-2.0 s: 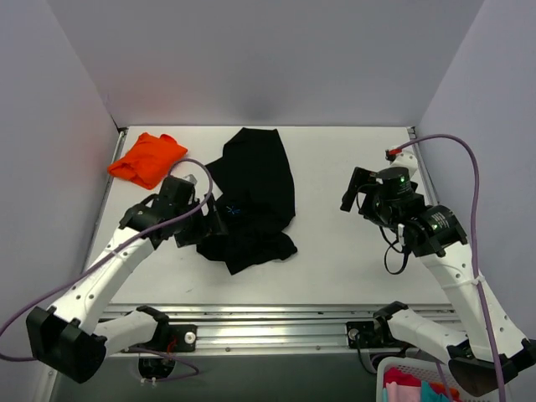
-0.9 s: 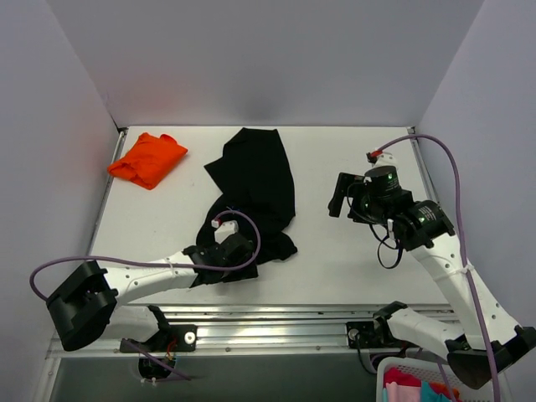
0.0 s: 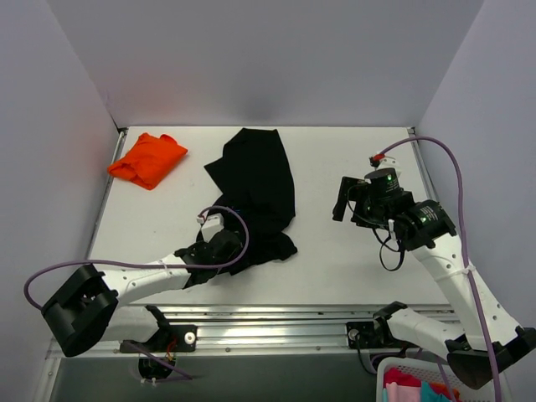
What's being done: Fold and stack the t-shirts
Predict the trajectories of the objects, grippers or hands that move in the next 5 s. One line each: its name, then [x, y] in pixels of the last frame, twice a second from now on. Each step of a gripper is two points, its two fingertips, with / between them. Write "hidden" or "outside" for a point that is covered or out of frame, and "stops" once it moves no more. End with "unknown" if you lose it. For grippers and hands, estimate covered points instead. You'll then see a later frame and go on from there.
black t-shirt: [252, 201] [255, 202] [255, 202] [255, 202] [255, 202] [255, 202] [255, 202] [255, 202] [255, 203] [253, 207] [247, 212]
robot's left gripper: [220, 263]/[245, 257] [239, 257]/[258, 251] [243, 270]/[247, 269] [249, 266]/[253, 265] [254, 263]/[254, 263] [219, 260]/[219, 260] [199, 292]/[222, 285] [236, 264]/[254, 257] [245, 259]/[246, 259] [229, 262]/[229, 262] [207, 270]/[207, 270]
robot's right gripper: [334, 210]/[368, 216] [336, 211]/[371, 217] [338, 212]/[373, 218] [339, 213]/[374, 219] [340, 213]/[375, 218] [336, 211]/[371, 217] [334, 213]/[368, 218] [339, 219]/[374, 223] [340, 219]/[375, 223] [335, 213]/[369, 217] [308, 197]/[340, 200]

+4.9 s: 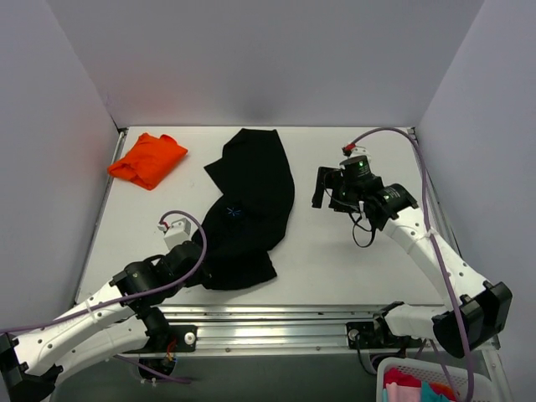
black t-shirt: [247, 212] [246, 214] [246, 214] [259, 217] [314, 229] [317, 236] stops
robot's left gripper: [208, 267]/[208, 267] [209, 272]/[209, 272] [216, 275]/[216, 275] [216, 275]/[216, 275] [214, 277]/[214, 277] [214, 279]/[214, 279] [215, 281]/[215, 281] stops
robot's right gripper: [313, 199]/[345, 203] [250, 151]/[278, 152] [201, 168]/[223, 172] [232, 181]/[252, 190] [299, 189]/[323, 199] [310, 142]/[339, 150] [348, 177]/[376, 186] [340, 185]/[366, 193] [337, 185]/[362, 194] [347, 192]/[356, 196] [357, 197]/[358, 197]

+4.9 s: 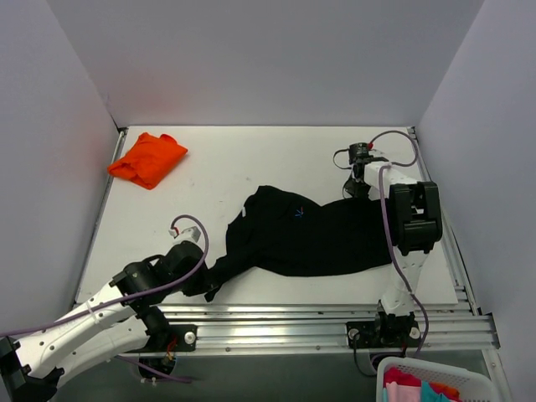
black t-shirt: [317, 236] [333, 208] [302, 193] [308, 230] [310, 259] [310, 261] [306, 235] [305, 225] stops
robot's left gripper: [216, 284]/[216, 284] [229, 199]/[229, 199] [182, 170]/[182, 170] [87, 159]/[87, 159] [202, 117]/[202, 117] [224, 162]/[224, 162] [226, 144]/[226, 144] [213, 133]/[227, 122] [188, 137]/[207, 123] [204, 219]/[217, 203] [214, 234]/[220, 219]
robot's right gripper: [356, 196]/[357, 196] [387, 144]/[389, 145] [457, 126]/[459, 127] outside [525, 130]/[527, 132] [408, 168]/[410, 169] [391, 159]/[392, 160] [397, 151]/[417, 163] [411, 143]/[434, 163] [373, 152]/[399, 170] [378, 155]/[405, 173]

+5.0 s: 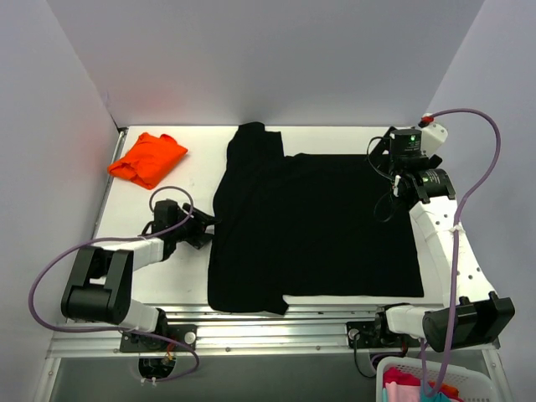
black t-shirt: [306, 224] [306, 224] [306, 224] [306, 224] [304, 224] [293, 224] stops
robot's left gripper: [213, 234]/[219, 220] [205, 245]/[210, 234] [210, 244]/[214, 234] [215, 239]/[218, 231] [217, 231]/[217, 231] [185, 224]/[186, 222] [166, 233]/[181, 212] [193, 186]/[202, 171] [221, 183]/[230, 170] [220, 176]/[224, 170] [196, 164]/[201, 155]
robot's right gripper: [378, 156]/[405, 174] [378, 160]/[405, 178] [378, 160]/[406, 177] [378, 161]/[406, 178] [380, 162]/[408, 178] [379, 165]/[408, 182] [382, 164]/[411, 181] [378, 165]/[406, 182] [382, 166]/[409, 183] [385, 167]/[414, 184] [385, 168]/[414, 184]

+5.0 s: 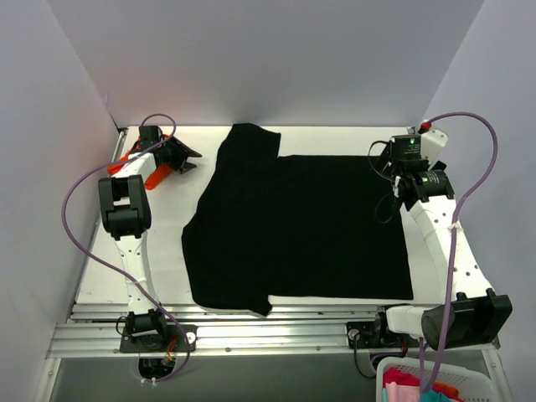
black t-shirt: [290, 224] [290, 224] [290, 224] [284, 219] [277, 215] [277, 215] [277, 215] [277, 215] [278, 213] [279, 206] [279, 203]
robot's left gripper: [196, 165]/[201, 156] [218, 173]/[224, 164] [217, 171]/[217, 170] [208, 155]/[209, 154] [172, 157]/[186, 140] [181, 243]/[206, 229] [183, 284]/[209, 267] [219, 209]/[220, 208] [231, 193]/[231, 193] [231, 181]/[231, 181] [229, 170]/[229, 170]
robot's right gripper: [385, 168]/[414, 184] [384, 167]/[412, 183] [387, 167]/[416, 183] [390, 168]/[418, 184] [400, 171]/[429, 189] [388, 186]/[416, 205] [374, 206]/[402, 220] [363, 202]/[364, 202] [356, 190]/[357, 190] [355, 179]/[356, 180] [358, 171]/[359, 172]

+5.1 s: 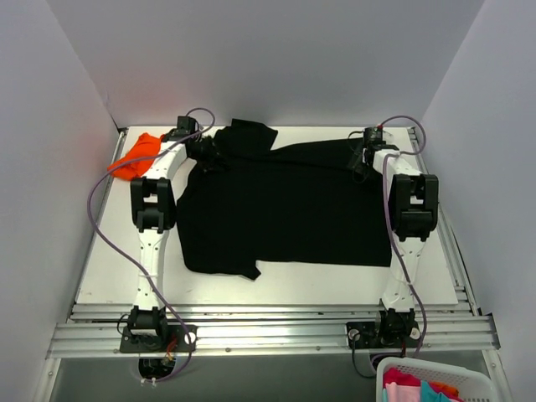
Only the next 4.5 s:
robot's left gripper: [222, 169]/[229, 163] [182, 141]/[199, 124] [195, 283]/[206, 271] [205, 293]/[212, 285] [213, 280]/[221, 271] [213, 280]/[221, 271] [215, 276]/[223, 269] [223, 267]/[225, 265] [221, 254]/[221, 254] [213, 259]/[213, 259]
robot's right gripper: [355, 170]/[368, 177] [385, 132]/[412, 149] [376, 199]/[402, 218] [371, 199]/[399, 217] [372, 198]/[401, 215] [372, 198]/[401, 215] [373, 198]/[402, 215] [375, 196]/[405, 213] [373, 200]/[403, 216] [363, 247]/[392, 264]

